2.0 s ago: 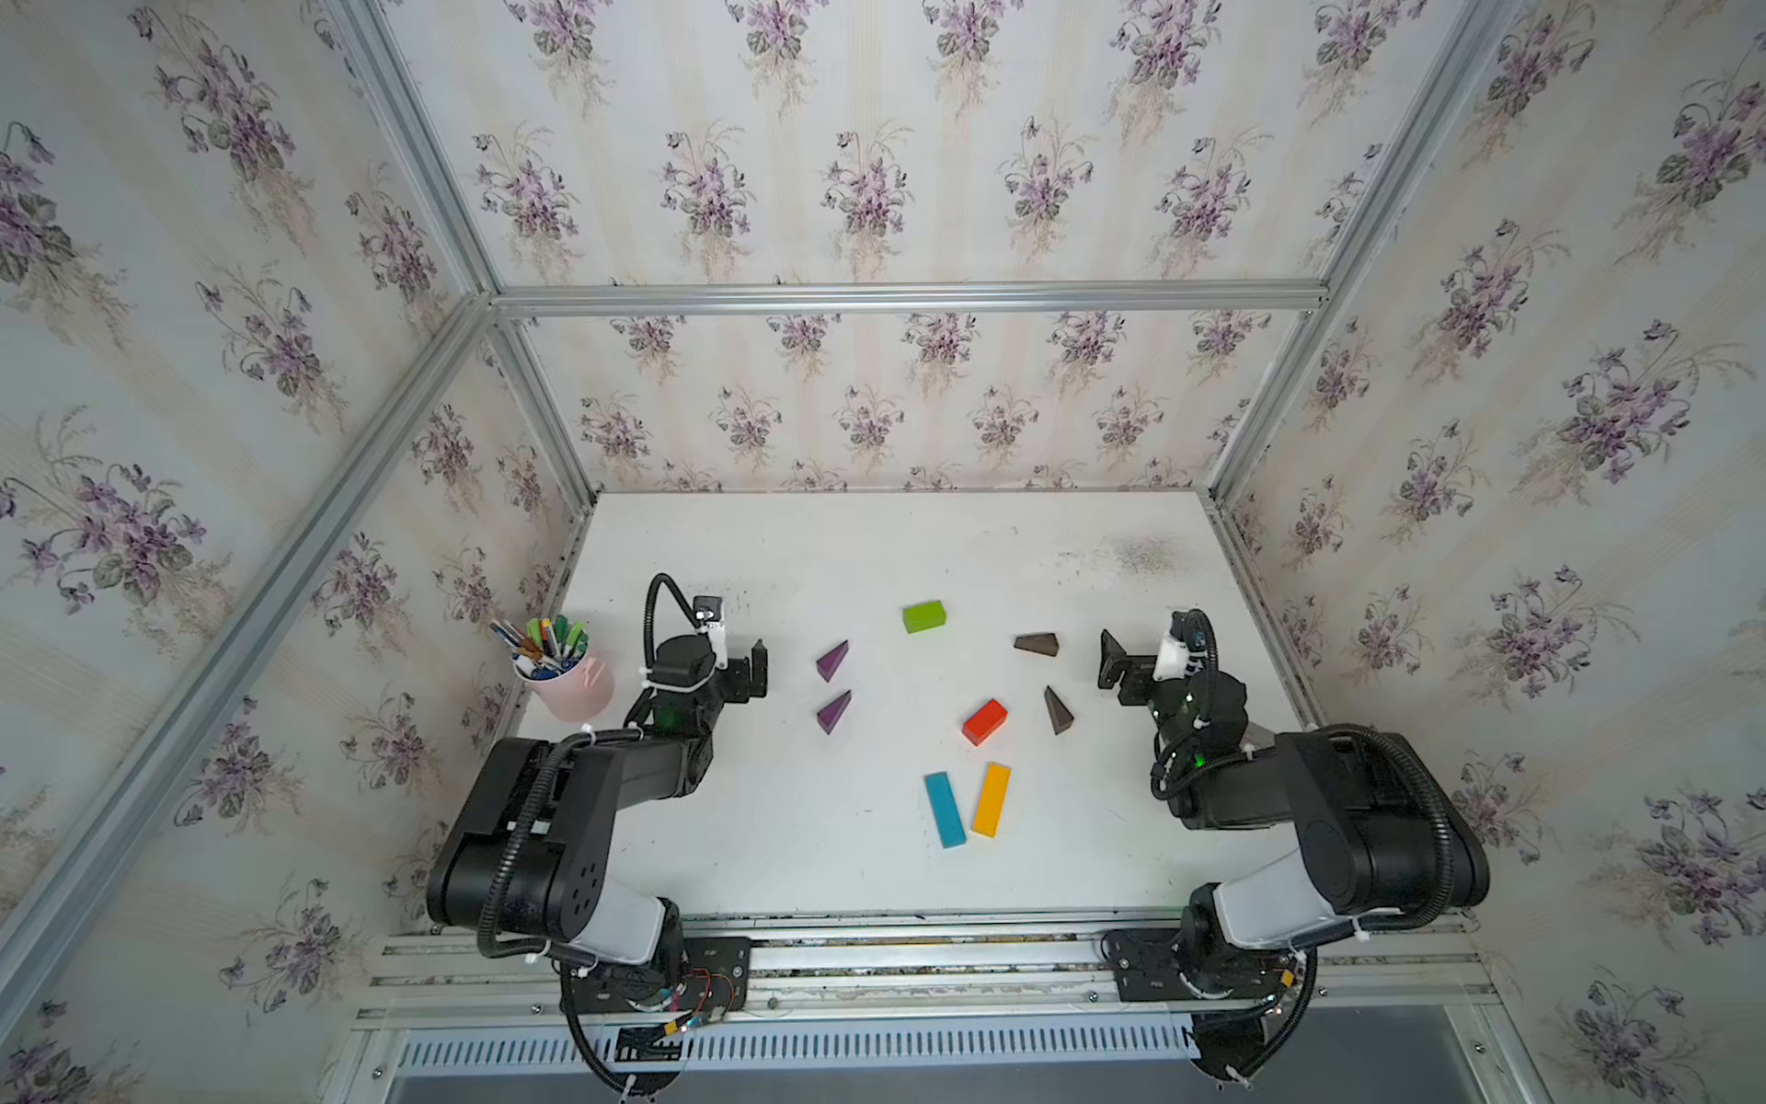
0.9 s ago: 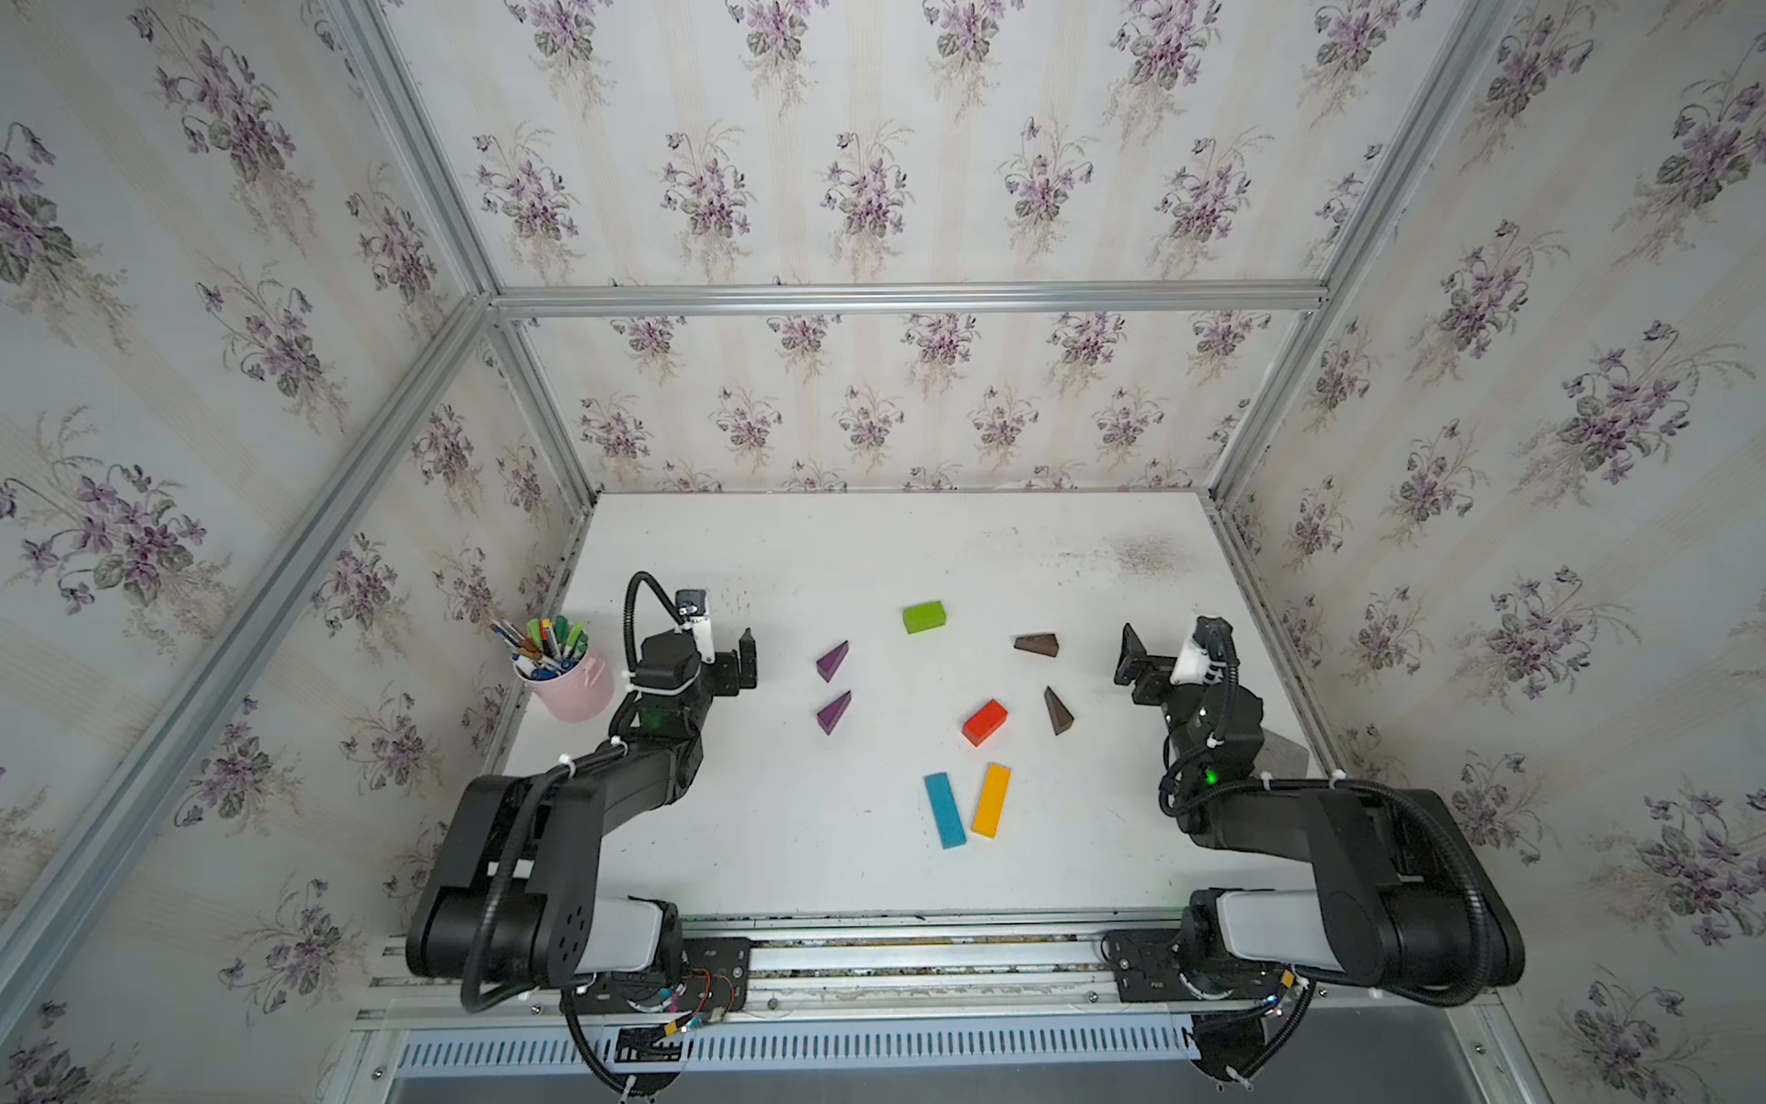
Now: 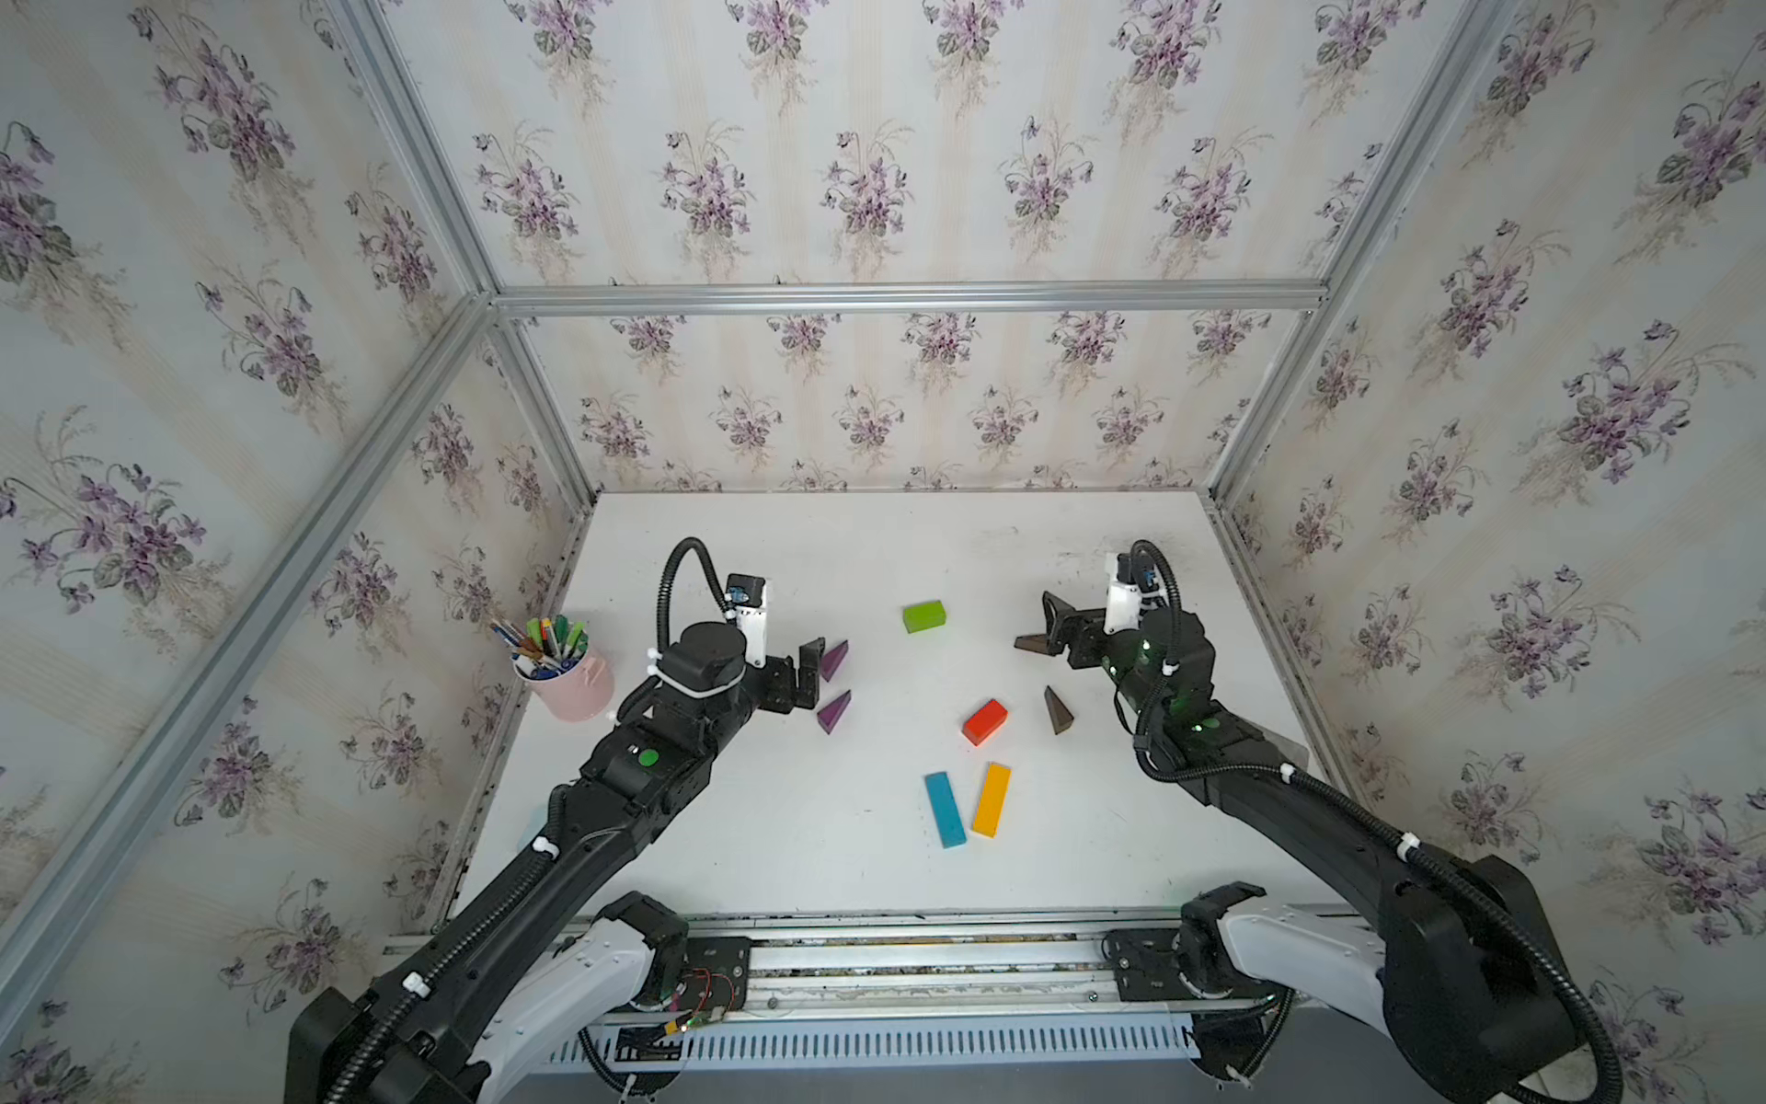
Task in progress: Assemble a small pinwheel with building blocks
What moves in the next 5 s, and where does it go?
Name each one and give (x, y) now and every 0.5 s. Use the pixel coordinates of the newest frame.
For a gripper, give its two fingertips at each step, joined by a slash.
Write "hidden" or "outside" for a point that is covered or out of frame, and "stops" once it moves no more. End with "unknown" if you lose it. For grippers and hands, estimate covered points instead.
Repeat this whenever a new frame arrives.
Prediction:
green rectangular block: (924, 615) (924, 615) (924, 615) (924, 615) (924, 615) hidden hidden hidden hidden hidden (924, 671)
robot's left gripper: (748, 630)/(821, 643) (744, 688)/(817, 696) (741, 712)/(815, 718) (742, 706)/(815, 712) (743, 713)/(815, 717) (761, 711)/(831, 718) (763, 712)/(833, 718) (762, 710)/(832, 716) (763, 701)/(834, 711) (763, 706)/(833, 717) (774, 685)/(845, 702)
robot's right gripper: (1046, 596)/(1107, 590) (999, 616)/(1052, 605) (960, 649)/(1008, 633) (913, 593)/(960, 580) (898, 599)/(943, 589) (903, 614)/(945, 603) (905, 616)/(945, 606) (923, 638)/(958, 630) (908, 673)/(945, 667) (902, 670)/(946, 664) (938, 659)/(991, 652)

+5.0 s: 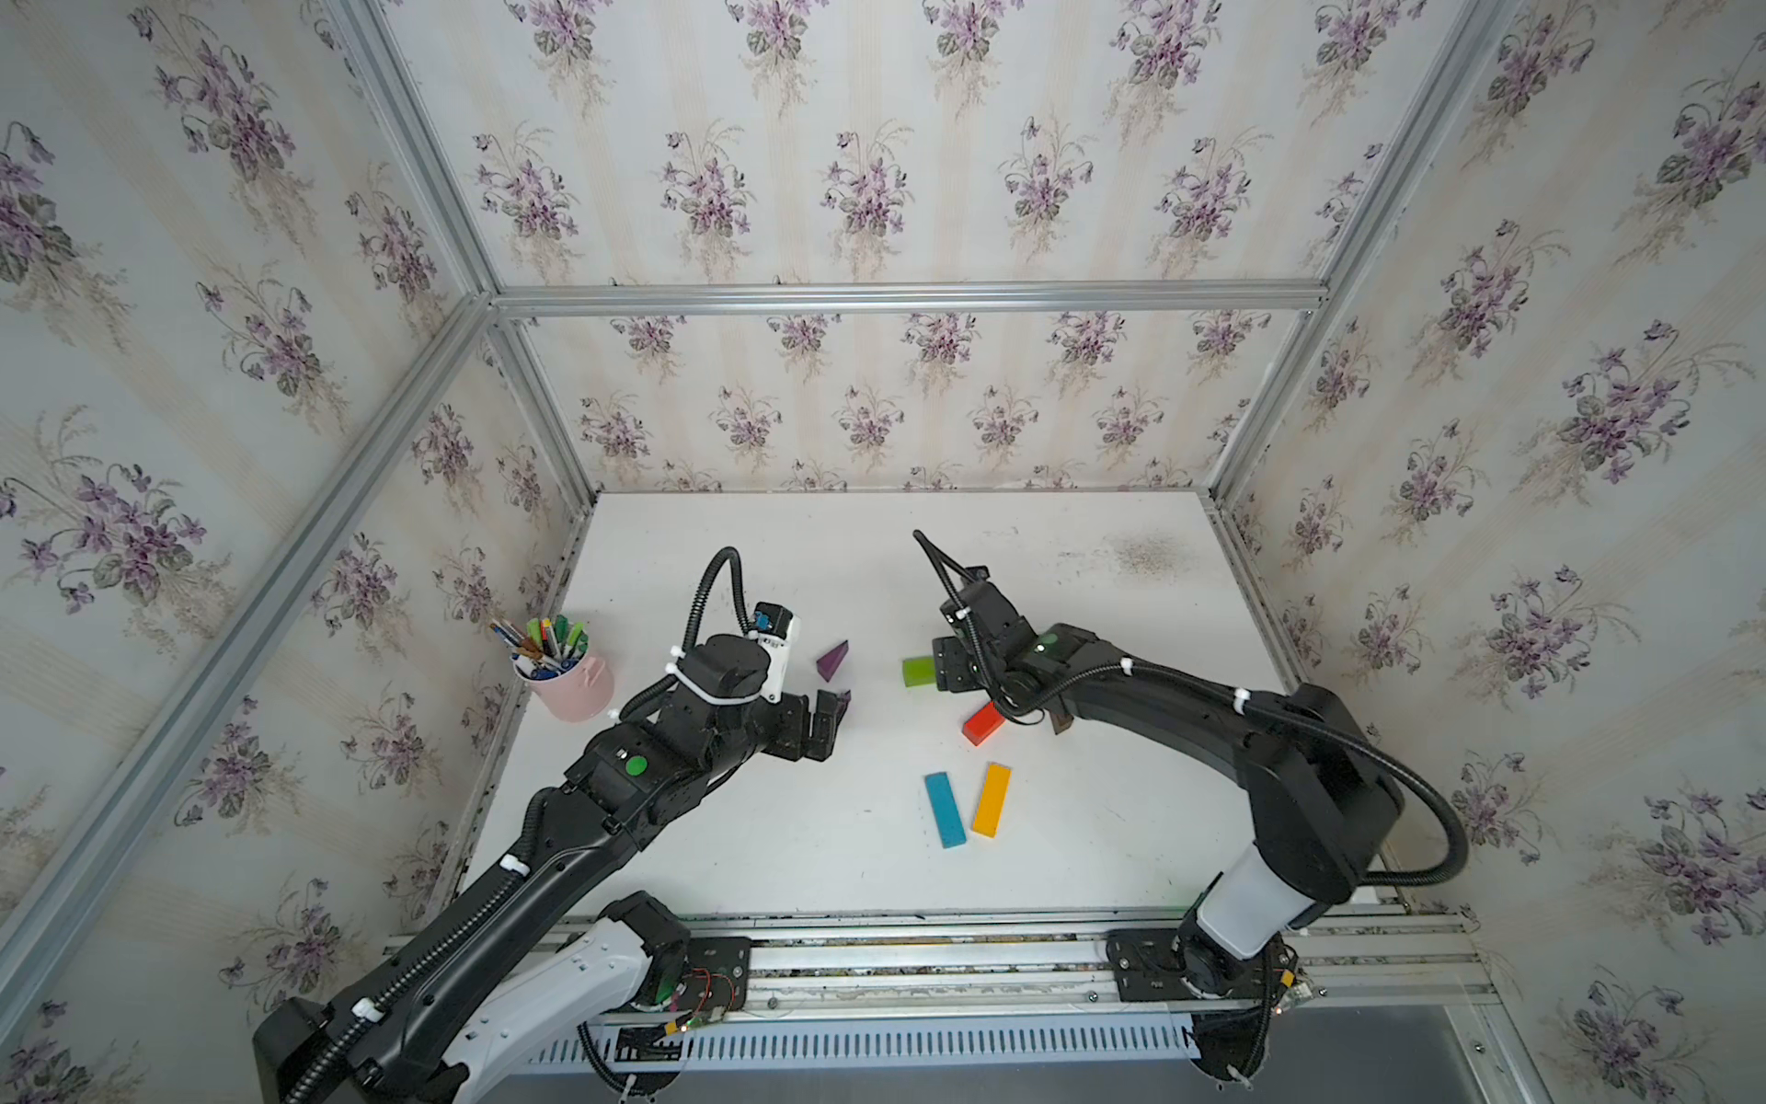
robot's left gripper: (774, 685)/(845, 702) (807, 704)/(874, 737) (808, 713)/(874, 748) (808, 713)/(873, 748) (806, 712)/(872, 747) (801, 686)/(870, 719) (780, 680)/(850, 706) (771, 686)/(841, 708) stops
robot's right gripper: (938, 659)/(991, 652) (958, 712)/(1010, 688) (964, 724)/(1011, 698) (965, 722)/(1011, 697) (972, 724)/(1013, 702) (968, 717)/(1004, 700) (921, 695)/(958, 683) (919, 698)/(957, 687) (913, 691)/(951, 681) stops

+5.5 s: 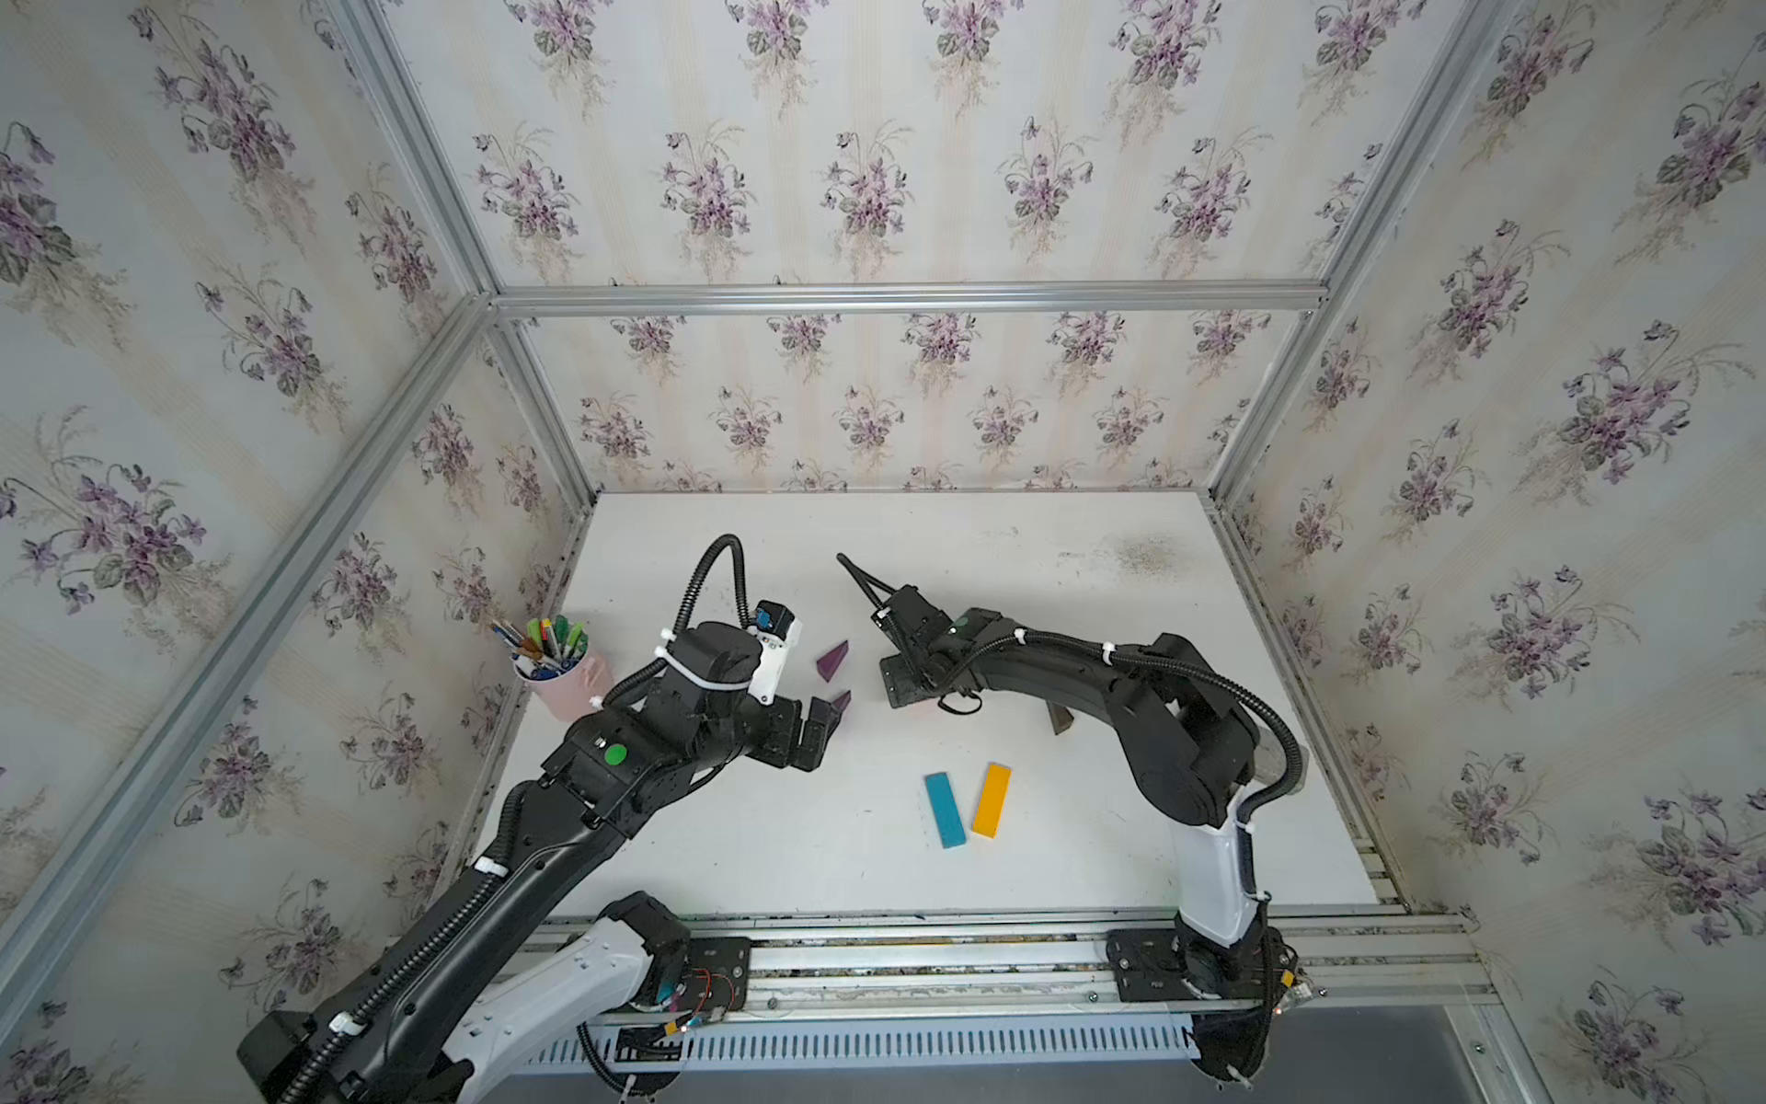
robot's left gripper: (767, 692)/(838, 715) (760, 697)/(832, 719) (751, 696)/(824, 716) (750, 697)/(823, 717) (750, 697)/(824, 717) (751, 698)/(825, 718) (753, 698)/(826, 719) (797, 686)/(866, 710) (839, 668)/(899, 688) (840, 656)/(902, 676) (834, 654)/(899, 674)
robot's right gripper: (896, 685)/(945, 671) (925, 699)/(962, 687) (911, 711)/(942, 700) (913, 705)/(943, 695) (913, 702)/(942, 693) (913, 698)/(942, 689) (909, 693)/(938, 685) (967, 637)/(998, 635) (950, 645)/(976, 639) (942, 647)/(967, 641) (937, 647)/(962, 640)

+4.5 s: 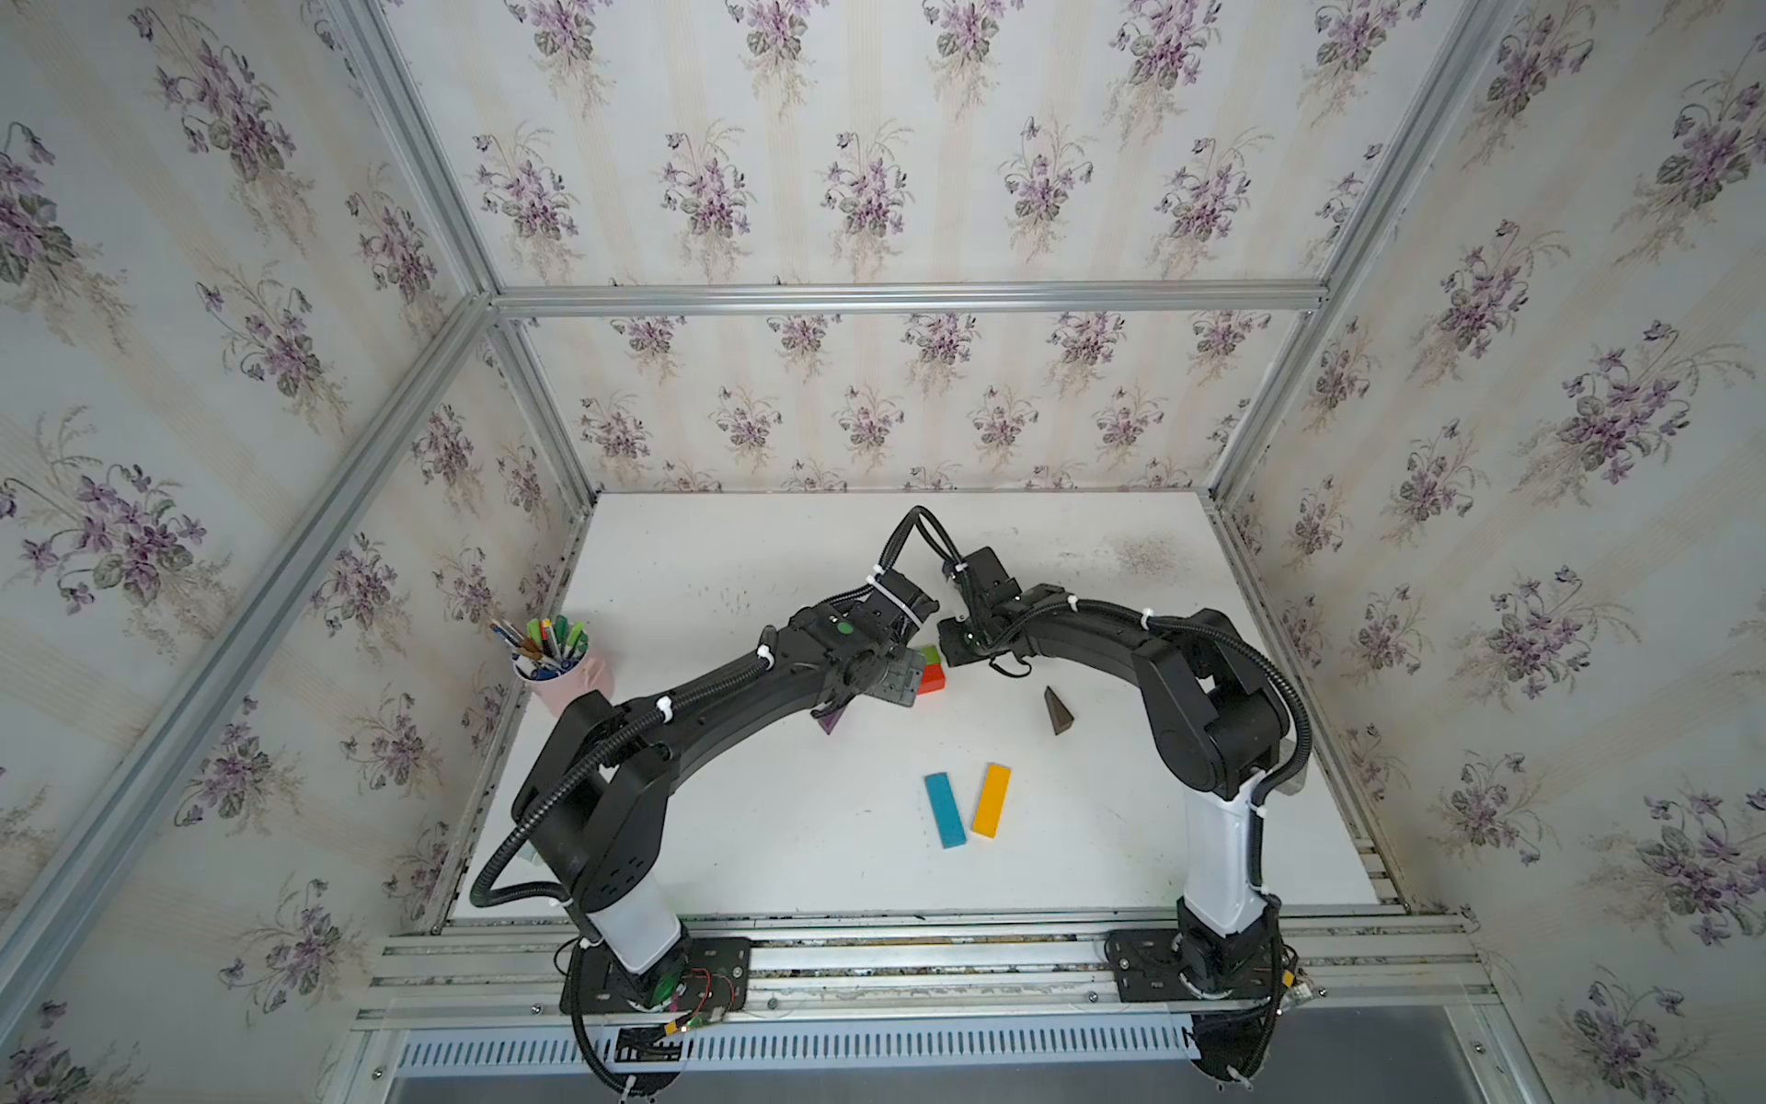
robot's left gripper: (840, 656)/(902, 676) (834, 654)/(899, 674) (832, 651)/(898, 671) (823, 651)/(891, 671) (794, 648)/(847, 687) (812, 684)/(839, 718) (826, 705)/(844, 725) (822, 696)/(840, 714) (827, 701)/(843, 717) stops
robot's right gripper: (942, 647)/(967, 641) (937, 647)/(962, 640) (935, 648)/(959, 641) (941, 639)/(967, 632) (948, 641)/(994, 628) (937, 695)/(990, 666) stops

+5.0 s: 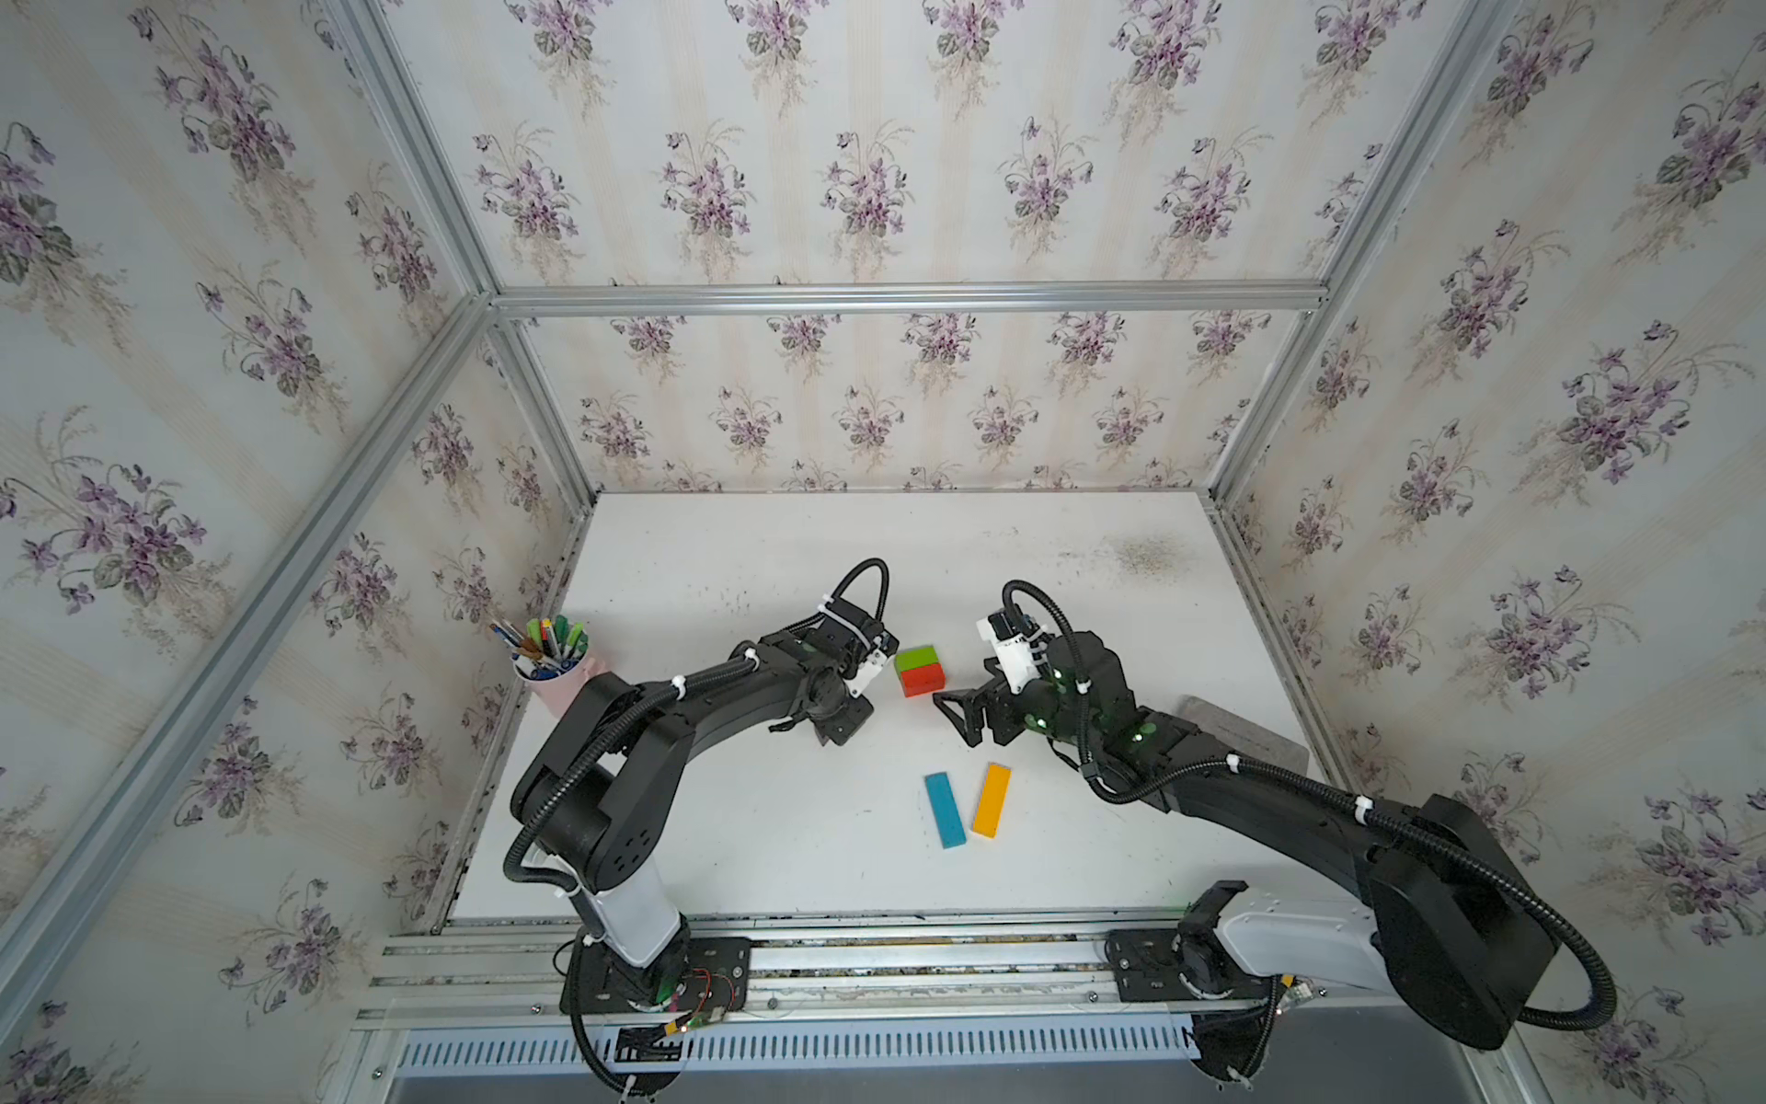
purple triangular block: (833, 720) (842, 720) (872, 709) stops
robot's left gripper: (837, 710)/(845, 718) (852, 706)/(857, 711) (881, 691)/(885, 695) (887, 688)/(894, 694) (886, 668)/(900, 682) (823, 628)/(837, 643) (823, 637)/(836, 654) (823, 645)/(838, 663) stops

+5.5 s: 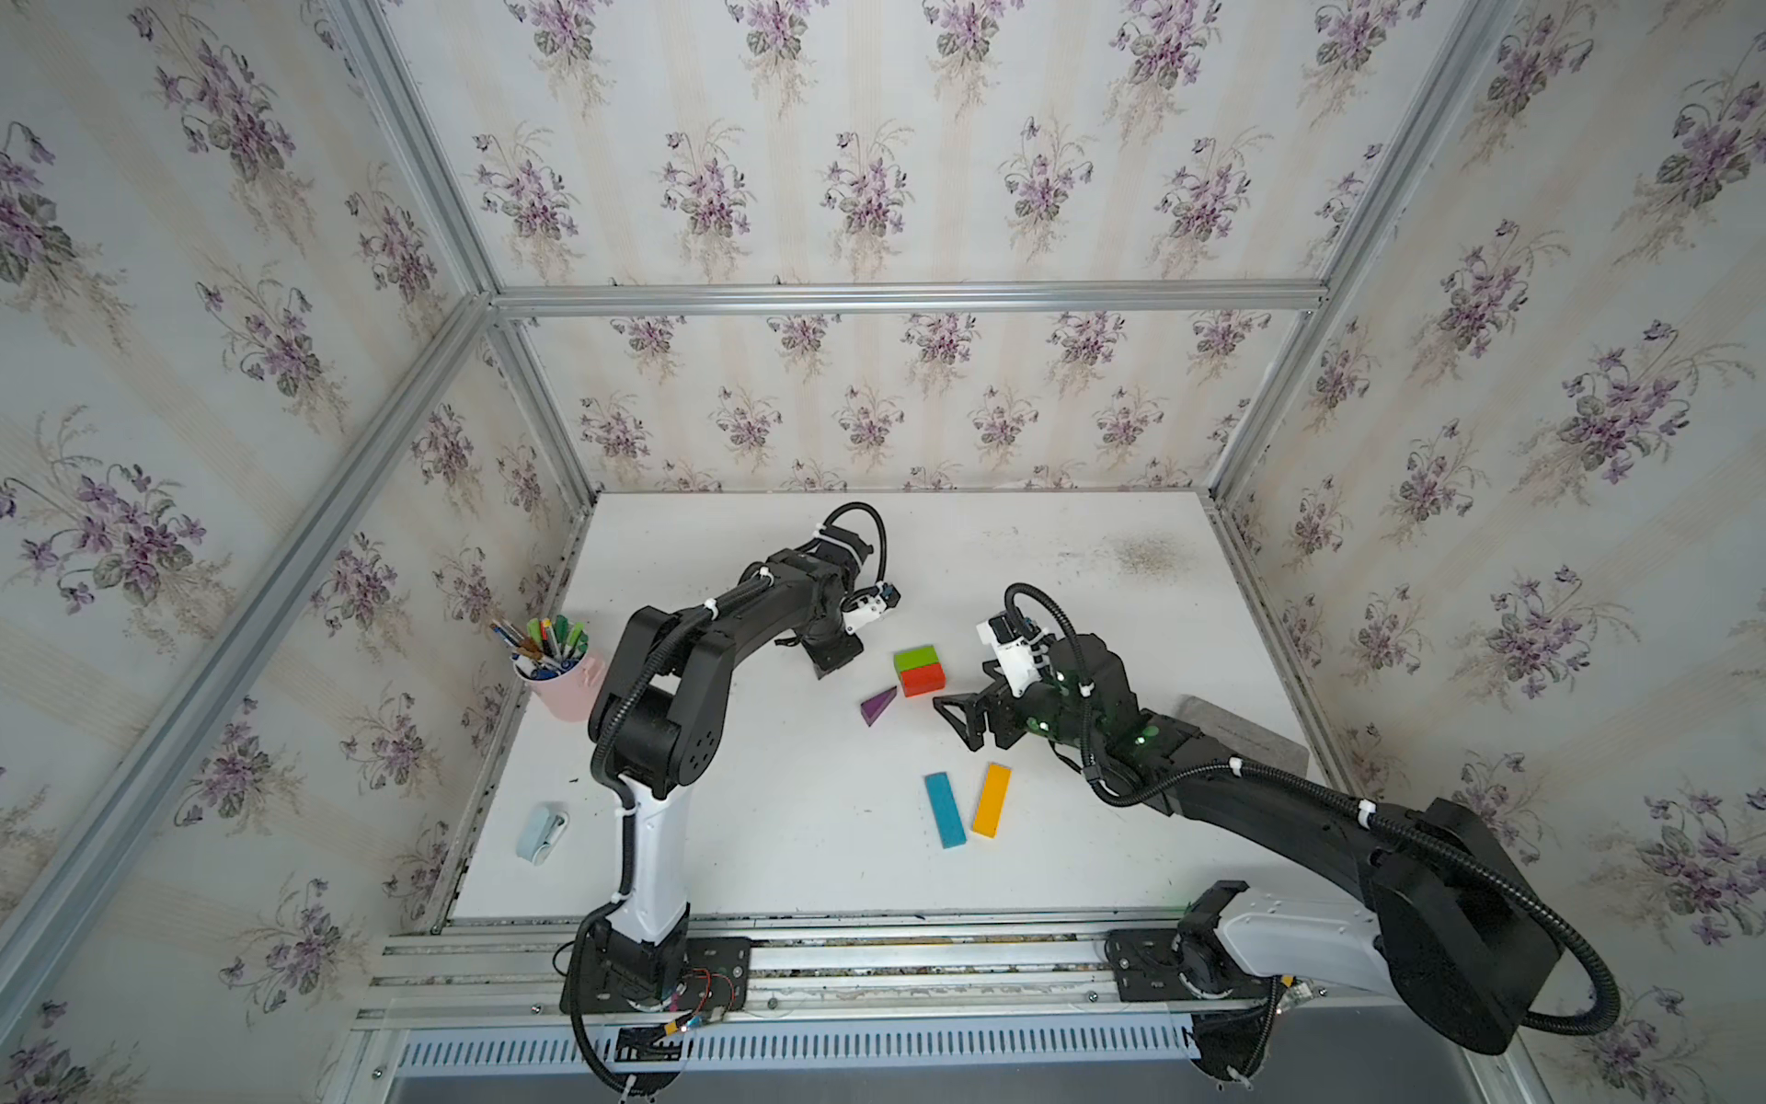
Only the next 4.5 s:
robot's left gripper: (830, 652)/(836, 660) (836, 645)/(839, 651) (843, 642)/(845, 647) (833, 599)/(865, 650) (800, 630)/(840, 674) (811, 643)/(833, 666) (814, 643)/(830, 660) (820, 648)/(832, 662) (826, 645)/(836, 657) (834, 633)/(841, 647)

